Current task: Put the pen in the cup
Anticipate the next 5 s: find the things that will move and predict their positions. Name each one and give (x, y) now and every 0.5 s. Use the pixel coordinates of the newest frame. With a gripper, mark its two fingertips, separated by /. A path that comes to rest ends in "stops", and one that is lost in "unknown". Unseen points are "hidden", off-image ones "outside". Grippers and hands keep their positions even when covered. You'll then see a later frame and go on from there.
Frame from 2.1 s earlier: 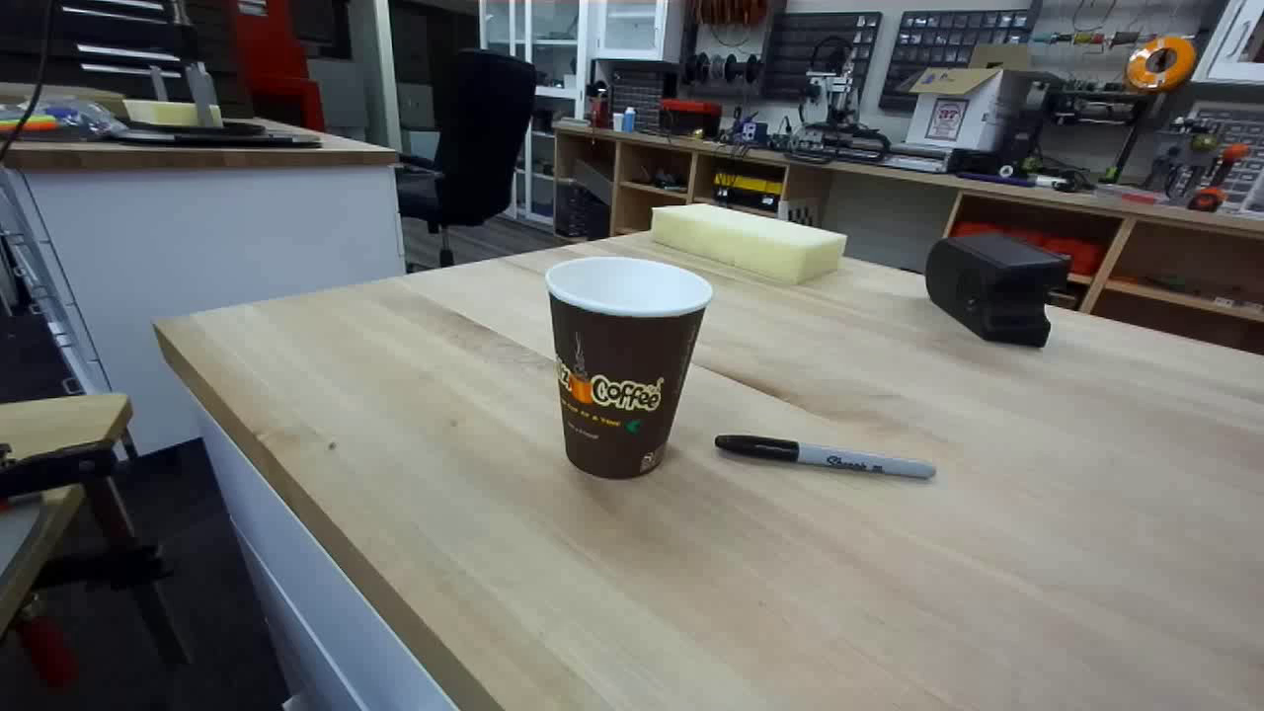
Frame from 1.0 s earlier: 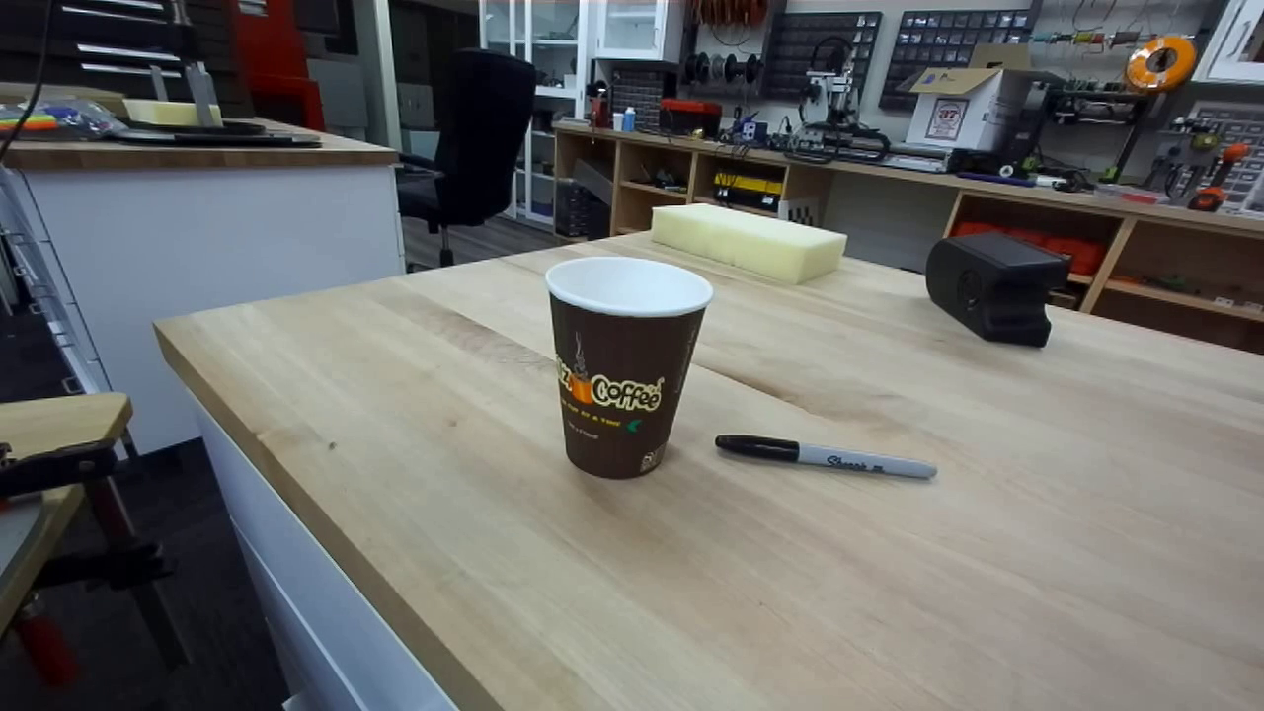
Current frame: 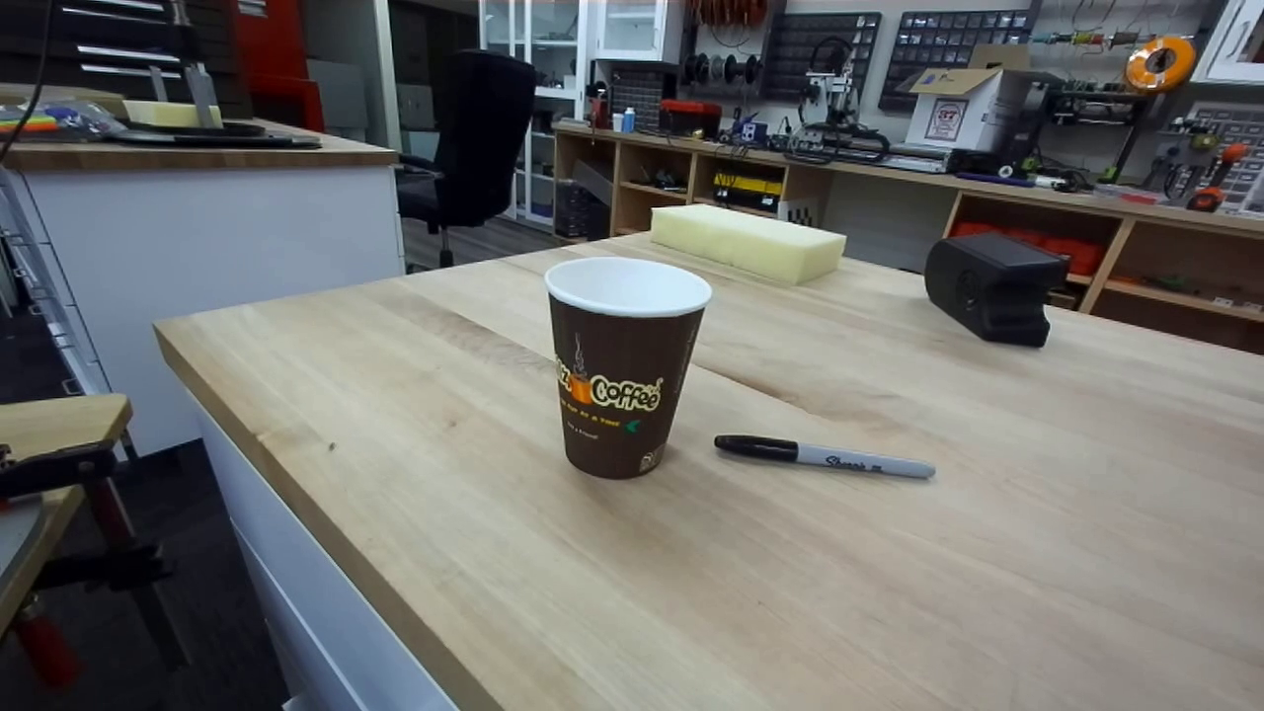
gripper: outside outside (742, 31)/(686, 43) (744, 164)/(695, 145) (784, 279)/(730, 239) (832, 341)/(770, 289) (850, 437)/(787, 364) (896, 489)/(826, 409) (911, 501)/(843, 425) (894, 515)/(825, 428) (873, 506)/(832, 452)

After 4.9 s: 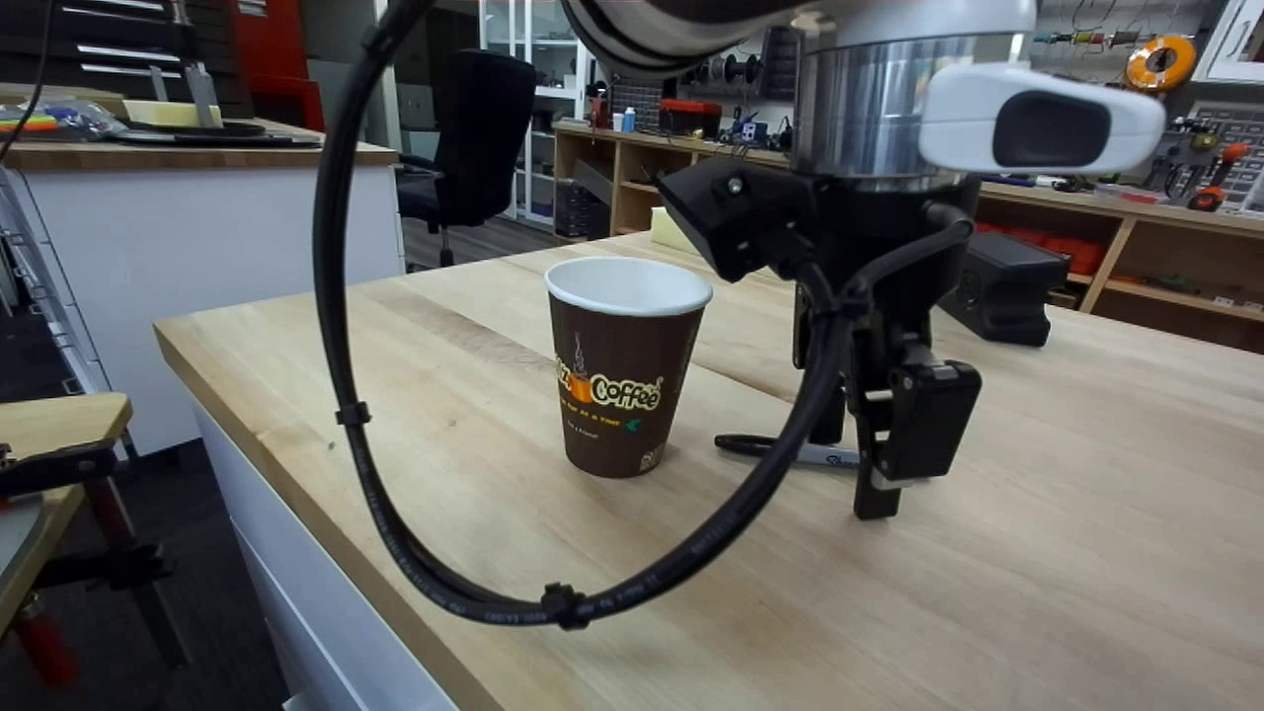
grey marker pen with black cap: (826, 456) (826, 466) (831, 432) (836, 396) (841, 359) (852, 320) (864, 281) (863, 222) (818, 172) (742, 190) (659, 292)
gripper: (872, 514)/(823, 448) (862, 487)/(846, 466) (831, 475)/(823, 463) (850, 424)/(840, 414) (878, 377)/(866, 368) (896, 346)/(883, 338) (908, 319)/(894, 313) (905, 230)/(891, 228) (858, 173)/(848, 173) (776, 193)/(769, 193) (751, 135)/(727, 144)

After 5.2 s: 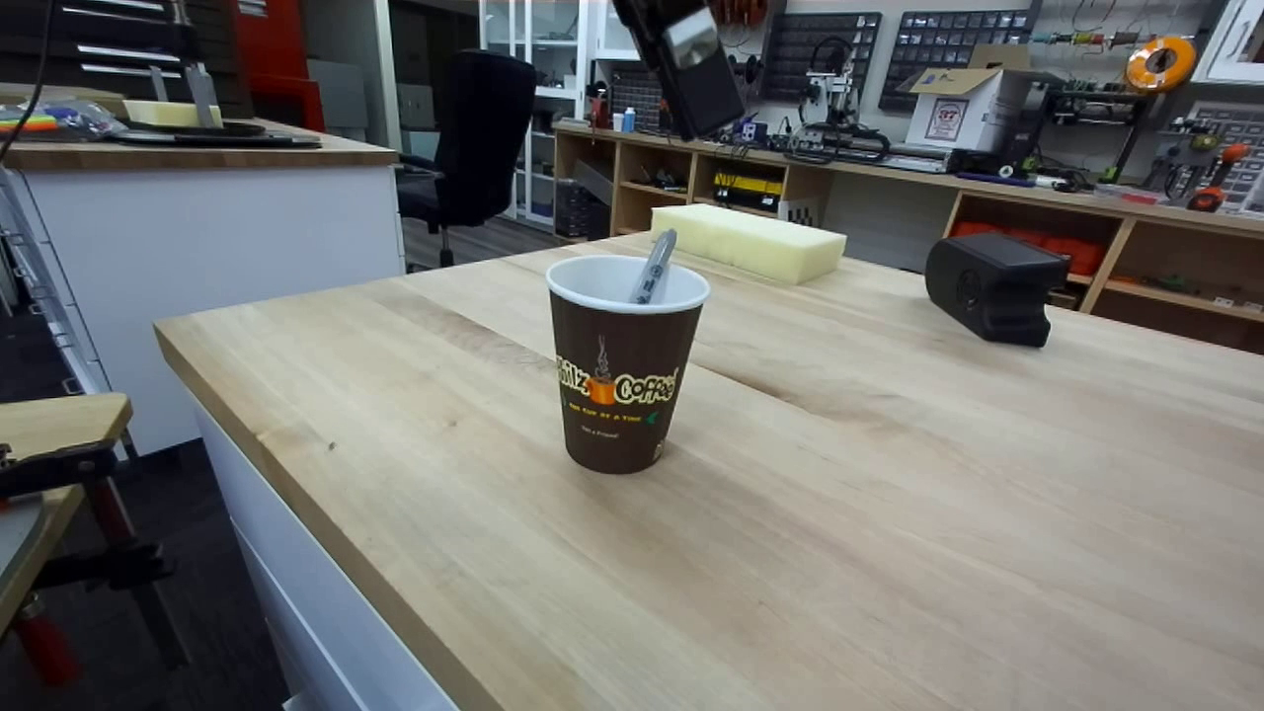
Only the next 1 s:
gripper: (723, 123)/(704, 132) (583, 63)/(605, 83) (554, 31)/(585, 61)

